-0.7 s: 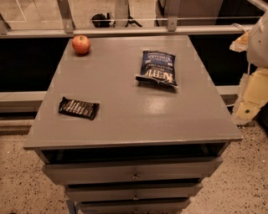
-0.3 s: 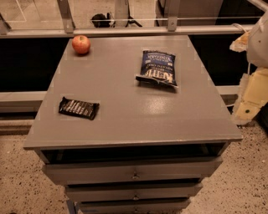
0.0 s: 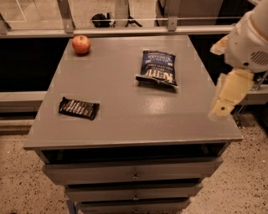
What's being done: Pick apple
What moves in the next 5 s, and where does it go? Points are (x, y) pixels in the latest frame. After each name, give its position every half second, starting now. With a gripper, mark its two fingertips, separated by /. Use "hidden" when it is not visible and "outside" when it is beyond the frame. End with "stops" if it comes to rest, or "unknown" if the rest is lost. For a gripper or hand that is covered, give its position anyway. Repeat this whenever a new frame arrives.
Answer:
robot gripper: (214, 117)/(213, 50) (164, 100)/(172, 45) (138, 86)/(151, 38) (124, 74)/(139, 32) (111, 65)/(127, 30) (99, 59)/(116, 29) (88, 53)/(105, 28) (81, 54)/(96, 33) (74, 55)/(87, 36) (70, 53)/(80, 39) (71, 50)/(78, 41)

